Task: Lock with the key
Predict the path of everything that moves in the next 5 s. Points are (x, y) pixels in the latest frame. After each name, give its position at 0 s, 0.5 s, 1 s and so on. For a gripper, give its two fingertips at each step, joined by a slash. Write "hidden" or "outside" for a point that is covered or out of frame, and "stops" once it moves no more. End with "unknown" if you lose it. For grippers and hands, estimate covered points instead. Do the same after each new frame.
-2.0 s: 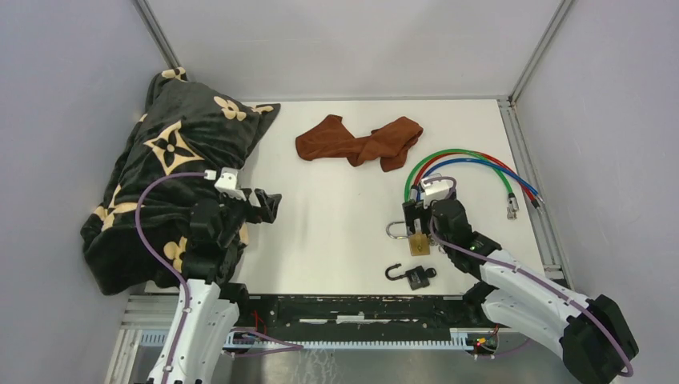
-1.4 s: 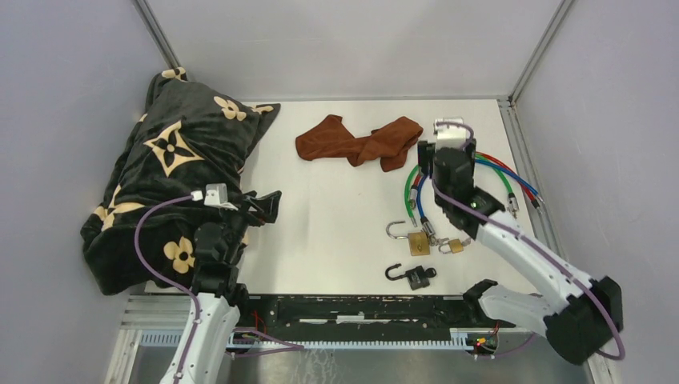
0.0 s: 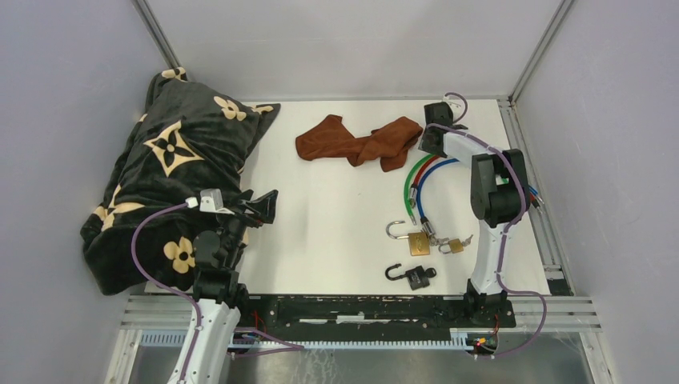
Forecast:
green cable lock: (457, 175) (452, 170) (452, 189) (452, 189) (449, 184) (449, 182) (442, 180) (422, 161) (401, 142) (381, 139) (365, 142)
red cable lock: (468, 172) (466, 164) (470, 173) (470, 173) (462, 168) (448, 162) (442, 165) stops
large brass padlock: (413, 240) (413, 240) (415, 253) stops
small brass padlock: (453, 246) (453, 246) (454, 247) (455, 248) (455, 248) hidden hidden hidden hidden (521, 228) (521, 228)
robot's left gripper: (251, 189)/(274, 189) (252, 189)/(274, 189) (252, 189)/(274, 189) (251, 189)/(274, 189) (251, 189)/(274, 189) (251, 189)/(274, 189) (251, 189)/(274, 189) (254, 189)/(276, 190) (296, 180)/(312, 190) (346, 163)/(362, 186) (349, 166)/(349, 167)
robot's right gripper: (429, 148)/(441, 152) (420, 143)/(429, 144) (423, 167)/(432, 166) (421, 166)/(431, 166) (413, 158)/(426, 158) (415, 170)/(415, 170) (409, 188)/(419, 186) (409, 182)/(409, 182) (386, 142)/(386, 142) (362, 138)/(362, 138) (341, 147)/(341, 147)

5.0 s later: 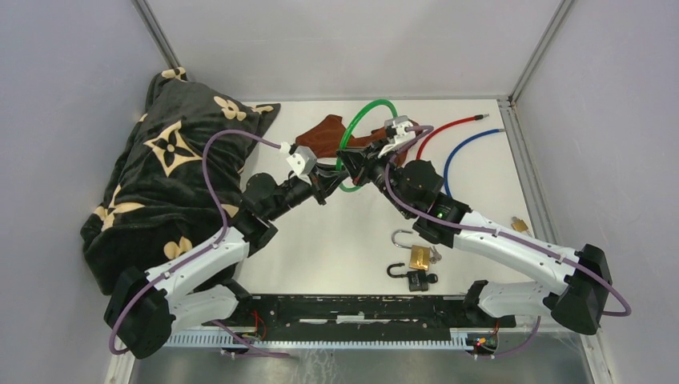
green cable lock: (364, 142) (339, 164) (352, 194) (349, 203) (362, 201) (363, 187) (360, 166) (354, 152) (352, 140) stops
small silver keys: hidden (349, 186) (371, 214) (363, 218) (392, 227) (378, 221) (363, 212) (343, 216) (324, 203) stops
robot's left gripper: (347, 167)/(348, 168) (323, 186)/(324, 187) (324, 213)/(325, 214) (326, 218)/(326, 219) (327, 220)/(327, 221) (323, 206)/(327, 213) (323, 208)/(325, 211) (325, 186)/(326, 186) (336, 181)/(336, 182) stops
robot's right gripper: (340, 148)/(340, 148) (373, 186)/(391, 154) (384, 198)/(395, 171) (381, 208)/(386, 191) (384, 196)/(386, 191) (381, 186)/(383, 184) (382, 174)/(383, 171) (362, 174)/(363, 172) (345, 158)/(346, 157) stops

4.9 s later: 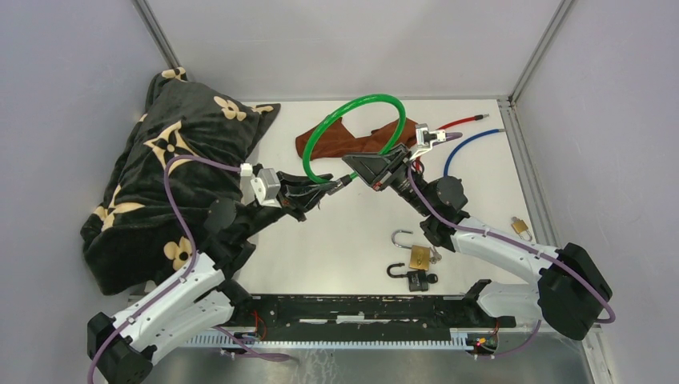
green cable lock: (353, 139) (358, 135) (363, 131) (366, 129) (361, 132) (358, 135) (359, 135) (350, 143) (349, 146) (350, 149) (363, 141)
robot's left gripper: (335, 178)/(335, 179) (338, 172)/(339, 173) (343, 171)/(344, 171) (347, 169)/(347, 170) (335, 164)/(346, 180) (337, 174)/(349, 198) (346, 185)/(350, 192) (344, 188)/(347, 195) (344, 190)/(347, 197) (346, 194)/(348, 201) (338, 182)/(346, 204)
robot's right gripper: (344, 156)/(345, 155) (348, 149)/(348, 148) (350, 145)/(351, 144) (353, 141)/(354, 141) (348, 150)/(349, 149) (347, 151)/(348, 151) (348, 152)/(349, 151) (338, 168)/(340, 159) (343, 189)/(348, 159) (347, 176)/(348, 172) (357, 169)/(357, 167)

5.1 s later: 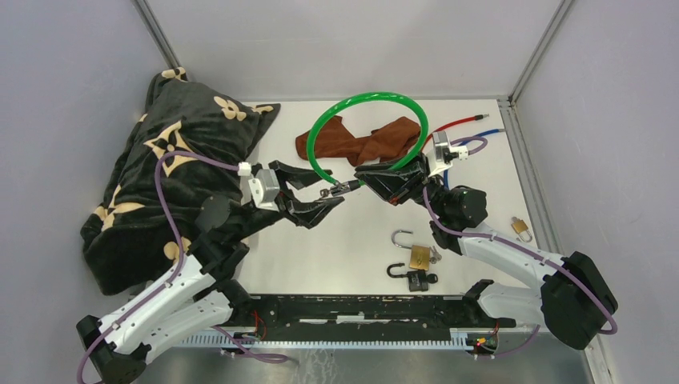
green cable lock: (366, 139) (371, 138) (377, 136) (384, 135) (393, 134) (395, 132) (401, 133) (397, 143) (382, 157) (382, 161) (383, 162)
small silver keys: (325, 193) (327, 191) (330, 190) (335, 190) (343, 192) (348, 192) (349, 189) (346, 192) (344, 203) stops
robot's left gripper: (331, 171)/(343, 195) (336, 169)/(336, 170) (342, 166)/(343, 166) (351, 168)/(351, 168) (358, 166)/(359, 166) (364, 168)/(364, 168) (359, 172)/(367, 190) (329, 173)/(342, 197) (337, 181)/(342, 199) (347, 191)/(344, 209) (351, 194)/(349, 208)
robot's right gripper: (357, 169)/(358, 167) (358, 170)/(358, 167) (362, 167)/(362, 164) (369, 161)/(369, 159) (376, 155)/(376, 152) (380, 152)/(380, 149) (384, 152)/(384, 150) (374, 159)/(375, 156) (370, 169)/(371, 165) stops

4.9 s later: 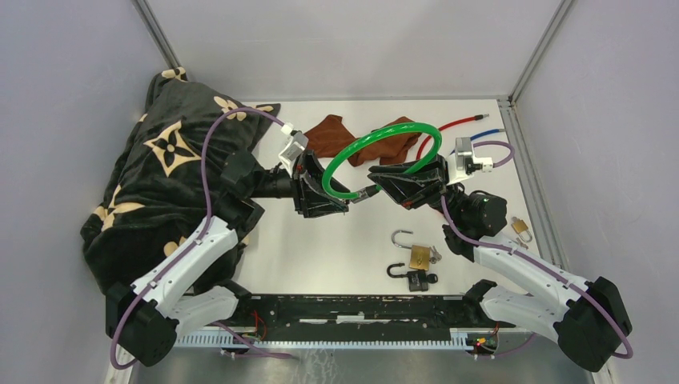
green cable lock: (382, 161) (388, 170) (397, 166) (395, 160) (383, 145) (383, 139) (384, 138) (384, 138) (385, 138) stops
small silver keys: (345, 205) (344, 209) (348, 193) (346, 183) (345, 190) (347, 189) stops
robot's left gripper: (350, 193)/(348, 207) (351, 207)/(351, 207) (353, 189)/(353, 189) (351, 181)/(351, 181) (339, 170)/(349, 192) (349, 196)/(353, 211) (344, 184)/(351, 195) (341, 160)/(356, 181) (365, 179)/(365, 180) (358, 173)/(371, 194) (341, 183)/(351, 201)
robot's right gripper: (371, 170)/(371, 167) (371, 172)/(371, 168) (372, 152)/(373, 150) (371, 143)/(372, 143) (369, 152)/(371, 152) (375, 148)/(376, 148) stops

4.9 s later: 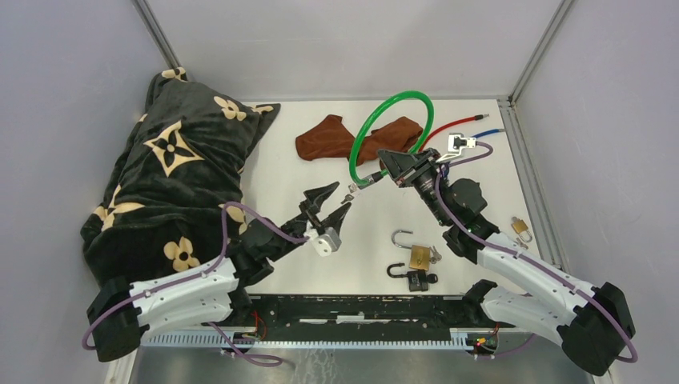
green cable lock: (390, 139) (385, 139) (386, 139) (388, 140) (386, 139) (380, 138) (379, 138) (377, 138) (375, 138) (372, 139) (366, 142)
small silver keys: (351, 192) (351, 191) (352, 190) (354, 192) (357, 197) (359, 203) stops
robot's left gripper: (340, 183)/(351, 201) (350, 184)/(358, 199) (354, 182)/(357, 189) (355, 186)/(355, 186) (361, 198)/(361, 198) (366, 203)/(366, 203) (351, 194)/(359, 213) (357, 173)/(363, 188) (360, 177)/(361, 178) (358, 178)/(359, 179) (343, 194)/(353, 211)

